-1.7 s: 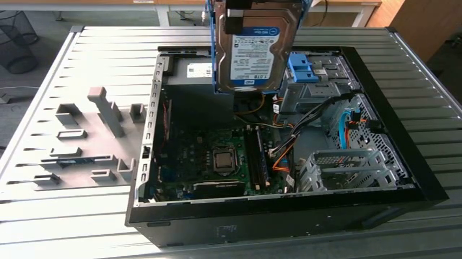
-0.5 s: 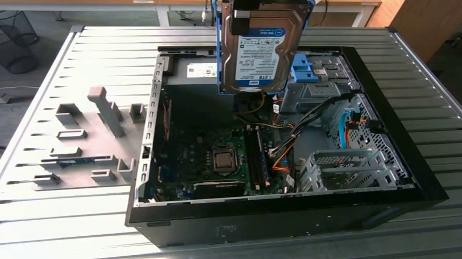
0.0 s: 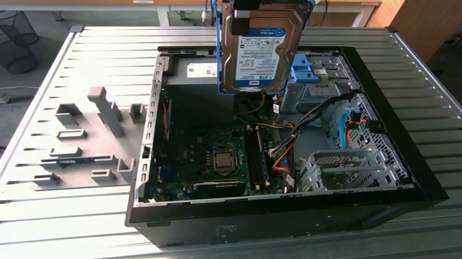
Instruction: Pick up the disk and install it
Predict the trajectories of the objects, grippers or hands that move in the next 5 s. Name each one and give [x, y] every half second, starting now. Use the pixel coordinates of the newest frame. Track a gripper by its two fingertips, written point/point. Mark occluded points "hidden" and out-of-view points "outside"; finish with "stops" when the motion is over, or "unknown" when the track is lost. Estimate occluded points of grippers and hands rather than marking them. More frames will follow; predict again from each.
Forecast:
hard disk in blue caddy: [259, 42] [261, 42] [263, 42] [264, 42] [264, 42] [264, 42] [265, 42] [265, 42] [266, 42] [270, 42] [274, 42]
black Robotiq gripper: [240, 35]/[240, 25] [242, 35]/[242, 25] [243, 35]/[243, 25] [245, 35]/[245, 25] [245, 35]/[245, 25] [245, 35]/[245, 25] [245, 35]/[245, 25] [246, 35]/[245, 25] [248, 35]/[247, 25] [252, 35]/[251, 25] [256, 35]/[255, 25]

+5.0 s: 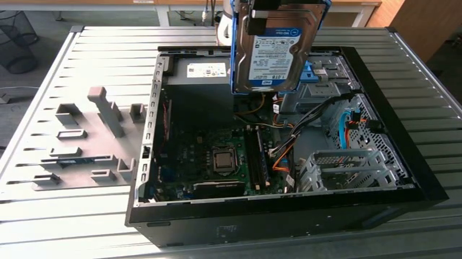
hard disk in blue caddy: [274, 42] [276, 42] [277, 42] [277, 42] [278, 45] [278, 47] [279, 48] [280, 48] stops
black Robotiq gripper: [256, 35]/[255, 25] [258, 35]/[257, 25] [259, 35]/[258, 25] [259, 35]/[258, 26] [260, 37]/[259, 28] [260, 39]/[260, 30] [261, 40]/[260, 30] [262, 40]/[261, 31] stops

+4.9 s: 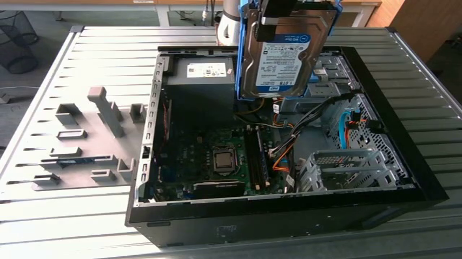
hard disk in blue caddy: [283, 49] [284, 53] [286, 58] [287, 62] [288, 63] [288, 63] [290, 63] [294, 63] [297, 68] [300, 76] [309, 79]
black Robotiq gripper: [265, 41]/[264, 32] [266, 46]/[265, 36] [268, 51]/[266, 41] [269, 55]/[268, 45] [270, 57]/[269, 47] [270, 57]/[269, 47] [273, 57]/[271, 47] [276, 57]/[275, 47] [280, 62]/[278, 52] [283, 70]/[281, 60] [292, 75]/[290, 64]

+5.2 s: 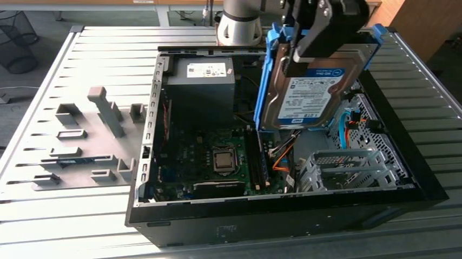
hard disk in blue caddy: [312, 81] [318, 82] [323, 87] [328, 95] [344, 99] [356, 102] [362, 105] [369, 107] [371, 110] [374, 114] [376, 117]
black Robotiq gripper: [295, 76]/[293, 65] [302, 78]/[299, 68] [308, 85]/[305, 73] [313, 94]/[310, 82] [331, 98]/[327, 86] [345, 101]/[340, 90] [352, 104]/[348, 93] [360, 107]/[355, 96] [363, 110]/[358, 99] [366, 114]/[361, 102] [369, 117]/[364, 105]

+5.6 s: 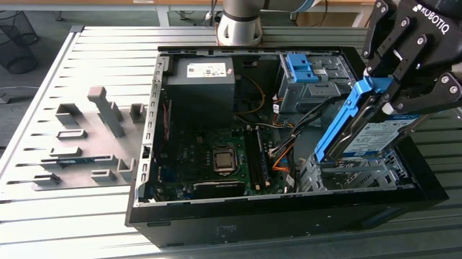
hard disk in blue caddy: [379, 121] [379, 121] [380, 122] [380, 123] [379, 124] [378, 125] [377, 127] [376, 128] [375, 129] stops
black Robotiq gripper: [373, 121]/[367, 109] [373, 121]/[368, 110] [374, 122]/[369, 110] [374, 123]/[369, 111] [373, 124]/[368, 113] [372, 126]/[367, 114] [371, 127]/[366, 116] [370, 129]/[365, 117] [369, 130]/[364, 118] stops

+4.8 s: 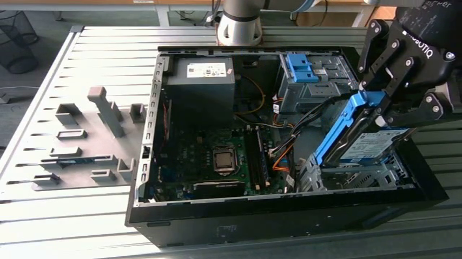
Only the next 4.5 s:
hard disk in blue caddy: [373, 131] [373, 132] [354, 155] [339, 171] stops
black Robotiq gripper: [368, 132]/[363, 119] [369, 134]/[361, 116] [368, 137]/[357, 118] [364, 139]/[353, 122] [358, 139]/[351, 128] [353, 141]/[348, 131] [349, 142]/[345, 135] [346, 143]/[343, 137] stops

